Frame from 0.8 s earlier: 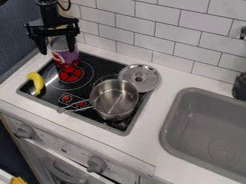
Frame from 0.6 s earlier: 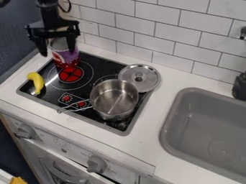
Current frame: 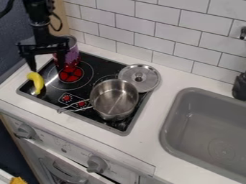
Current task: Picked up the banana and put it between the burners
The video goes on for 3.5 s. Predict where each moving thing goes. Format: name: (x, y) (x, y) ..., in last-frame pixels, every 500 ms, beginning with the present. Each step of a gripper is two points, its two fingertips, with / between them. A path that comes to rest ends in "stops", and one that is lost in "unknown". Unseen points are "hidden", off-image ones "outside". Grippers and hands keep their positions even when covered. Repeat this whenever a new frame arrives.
yellow toy banana: (37, 82) (38, 82) (41, 80) (39, 79) (48, 70) (77, 53) (92, 62) (98, 70)
black robot gripper: (34, 71)/(61, 69) (31, 82)/(56, 79) (35, 83)/(53, 80) (34, 82)/(49, 80) (43, 72)/(58, 71) (72, 55)/(87, 55) (87, 64)/(101, 65) (94, 72)/(107, 73)

